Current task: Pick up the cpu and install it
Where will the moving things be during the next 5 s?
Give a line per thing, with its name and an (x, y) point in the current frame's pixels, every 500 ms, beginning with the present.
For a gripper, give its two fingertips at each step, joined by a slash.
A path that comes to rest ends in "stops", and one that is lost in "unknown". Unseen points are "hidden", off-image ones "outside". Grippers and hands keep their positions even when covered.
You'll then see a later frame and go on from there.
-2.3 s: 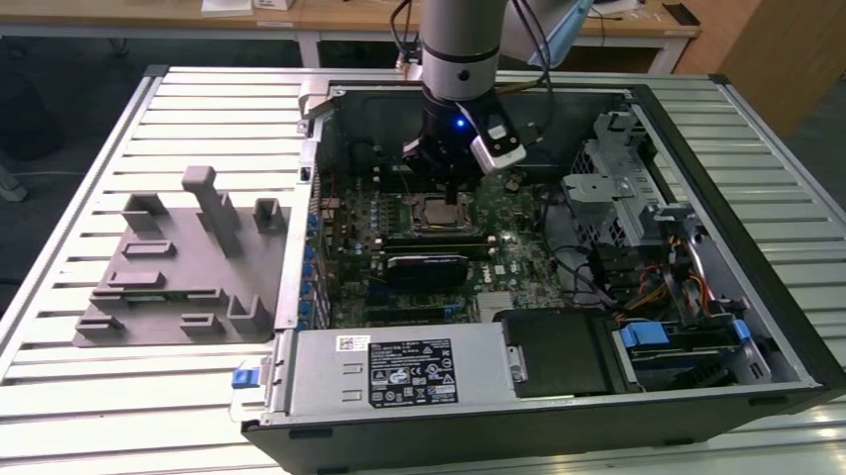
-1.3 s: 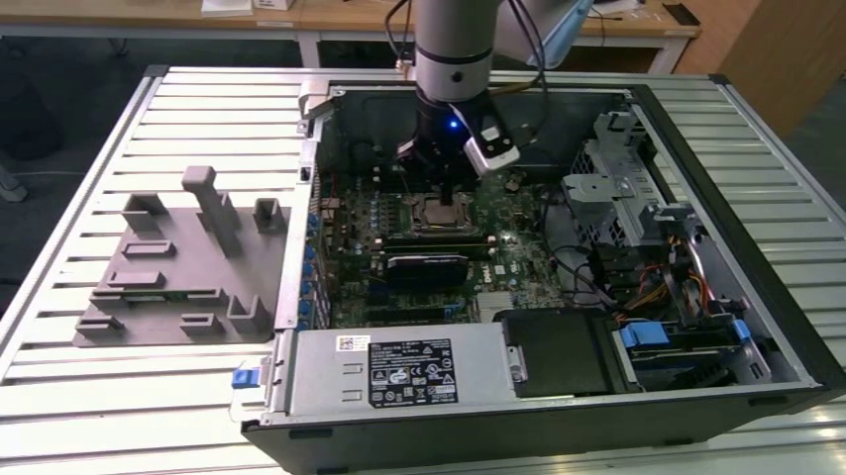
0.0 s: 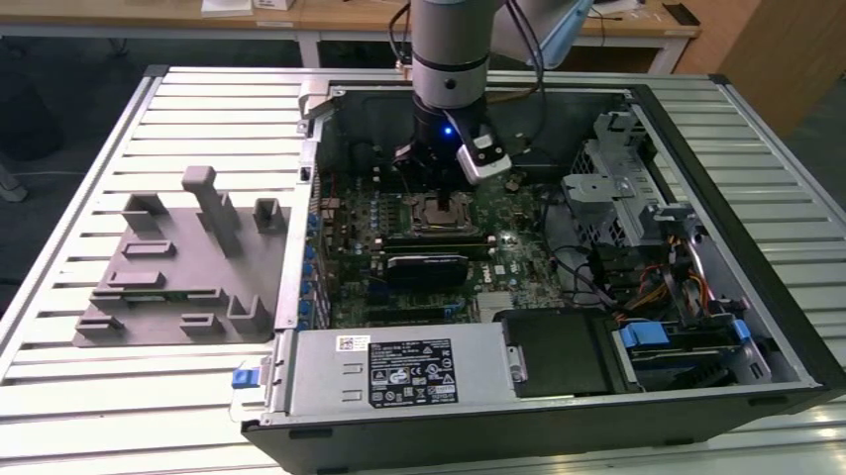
gripper: (442, 210)/(441, 210) (437, 211)/(436, 211) (430, 212)/(430, 212) (430, 212)/(429, 212) (426, 213)/(426, 213) (426, 214)/(426, 214) (421, 215)/(421, 215) stops

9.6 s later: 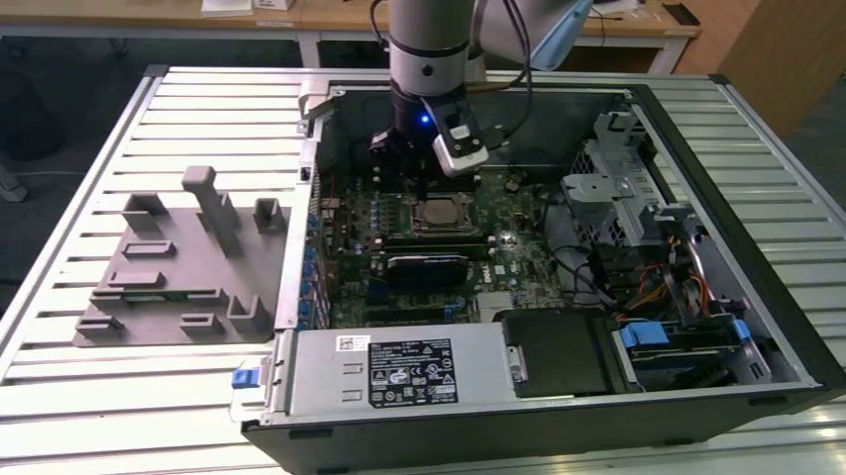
gripper: (420, 200)/(420, 200) (425, 200)/(424, 200) (432, 200)/(432, 200) (440, 200)/(440, 200) (441, 198)/(441, 198) (442, 195)/(441, 195) stops

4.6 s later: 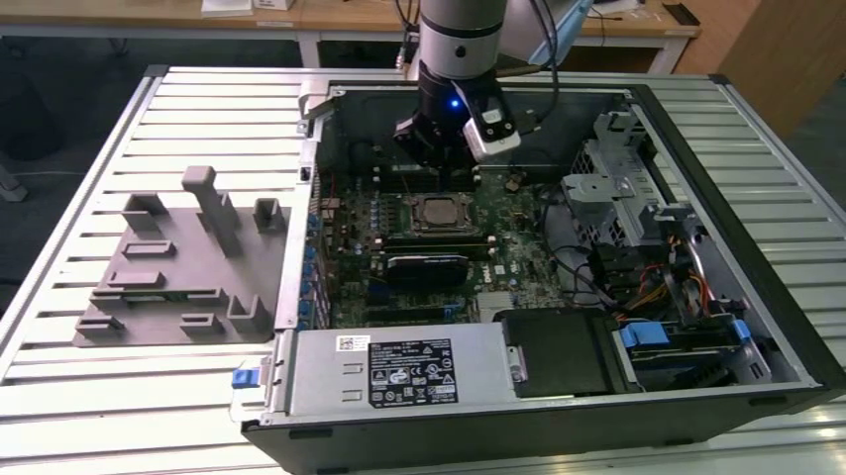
gripper: (442, 191)/(442, 191) (440, 191)/(439, 191) (435, 191)/(434, 191) (430, 191)/(429, 191) (426, 191)/(425, 191) (422, 191)/(421, 191) (419, 191)/(418, 191) (415, 191)/(414, 191) (409, 191)/(409, 191) (404, 191)/(404, 191) (399, 191)/(399, 191)

